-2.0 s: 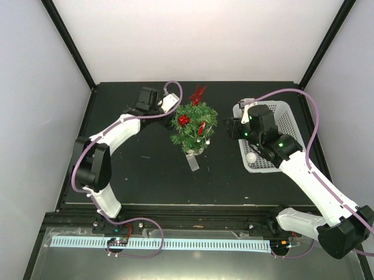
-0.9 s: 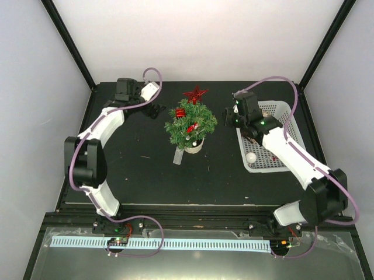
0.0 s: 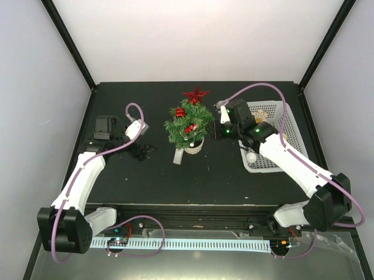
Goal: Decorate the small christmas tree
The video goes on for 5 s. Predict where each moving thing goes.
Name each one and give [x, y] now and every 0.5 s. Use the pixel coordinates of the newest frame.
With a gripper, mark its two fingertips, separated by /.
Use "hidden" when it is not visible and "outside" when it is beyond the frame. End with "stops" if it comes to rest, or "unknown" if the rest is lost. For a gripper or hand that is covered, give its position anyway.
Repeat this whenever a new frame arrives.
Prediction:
gold gift box ornament: [258, 121] hidden hidden hidden [258, 121] hidden [257, 123] [256, 124] hidden [239, 115] [219, 117]
left gripper: [157, 149]/[157, 147] [154, 149]/[155, 148] [155, 155]/[156, 153] [155, 157]/[156, 155] stops
right gripper: [208, 128]/[209, 123] [220, 123]/[221, 118] [214, 119]/[214, 115] [211, 126]/[211, 122] [221, 130]/[223, 125] [249, 125]/[253, 119] [254, 125]/[258, 120] [255, 124]/[258, 121] [253, 122]/[255, 119] [238, 119]/[240, 117] [220, 120]/[221, 118]

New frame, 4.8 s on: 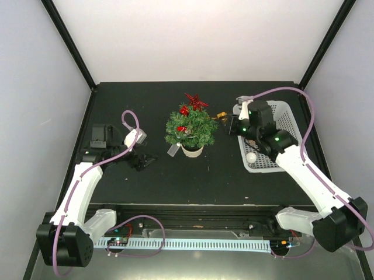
gold gift box ornament: [222, 116] [213, 120] [214, 124] [215, 126] [215, 124] [214, 124] [213, 129] [215, 129] [215, 126] stops
right gripper: [223, 119]/[224, 117] [215, 122]/[215, 120] [214, 126]/[214, 123] [214, 128]/[215, 126] [215, 127]/[216, 124] [214, 126]/[214, 124] [213, 131]/[213, 128] [214, 132]/[214, 129] [214, 128]/[215, 125] [212, 127]/[212, 124] [211, 127]/[212, 123]

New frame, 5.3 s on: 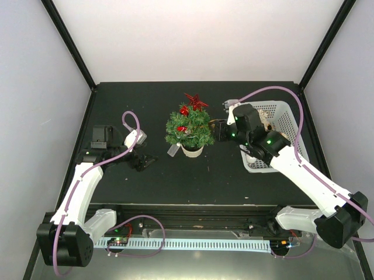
gold gift box ornament: [214, 125] [233, 167] [238, 174] hidden hidden [238, 176] [238, 176] hidden hidden hidden hidden
white plastic basket: [271, 136] [271, 136] [271, 136] [271, 136] [271, 133] [270, 129] stops
right gripper: [213, 127]/[213, 121] [212, 127]/[213, 121] [229, 154]/[231, 148] [230, 177]/[237, 172] [231, 178]/[240, 173] [234, 177]/[242, 173] [234, 177]/[242, 174] [237, 178]/[243, 174] [238, 177]/[243, 174] [238, 178]/[241, 175] [235, 167]/[238, 164]

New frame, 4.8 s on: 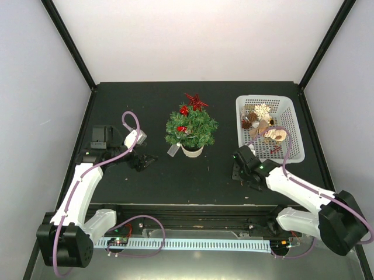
gold gift box ornament: hidden [223, 134] [208, 146] [182, 163] [169, 168] stops
left gripper: [158, 158]/[158, 156] [158, 158]/[158, 156] [159, 160]/[155, 149] [162, 163]/[160, 148] [164, 171]/[167, 157] [165, 171]/[167, 161] [165, 170]/[167, 166] stops
right gripper: [239, 177]/[243, 174] [227, 148]/[229, 145] [209, 148]/[209, 145] [184, 166]/[185, 162] [170, 171]/[171, 167] [168, 170]/[169, 167] [166, 170]/[167, 167] [171, 167]/[171, 164] [176, 164]/[176, 161] [175, 169]/[176, 164] [169, 171]/[170, 166]

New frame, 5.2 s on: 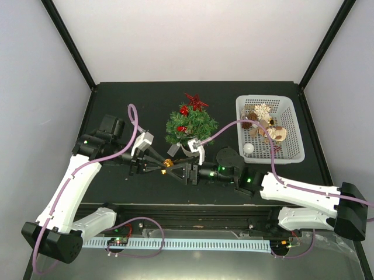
gold gift box ornament: [167, 166] [167, 166] [173, 168] [189, 177] [186, 196] [178, 202] [191, 169] [213, 124] [210, 122] [209, 120] [210, 117]
left gripper: [165, 168]/[167, 165] [165, 169]/[167, 163] [164, 171]/[165, 153] [167, 163]/[161, 147] [168, 168]/[164, 151] [170, 174]/[169, 157] [169, 172]/[169, 162] [166, 166]/[167, 164] stops
right gripper: [165, 170]/[166, 167] [164, 169]/[165, 167] [173, 171]/[174, 168] [189, 180]/[190, 177] [187, 199]/[188, 195] [180, 205]/[181, 201] [191, 172]/[193, 169] [211, 127]/[213, 125] [209, 126]/[211, 123] [208, 123]/[210, 121] [208, 120]/[211, 118]

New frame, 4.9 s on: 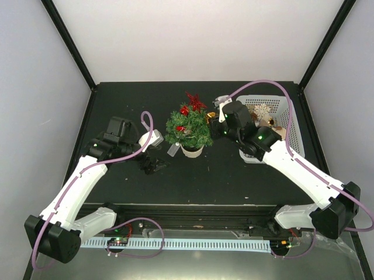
gold gift box ornament: [210, 117] [208, 117] [205, 119] stops

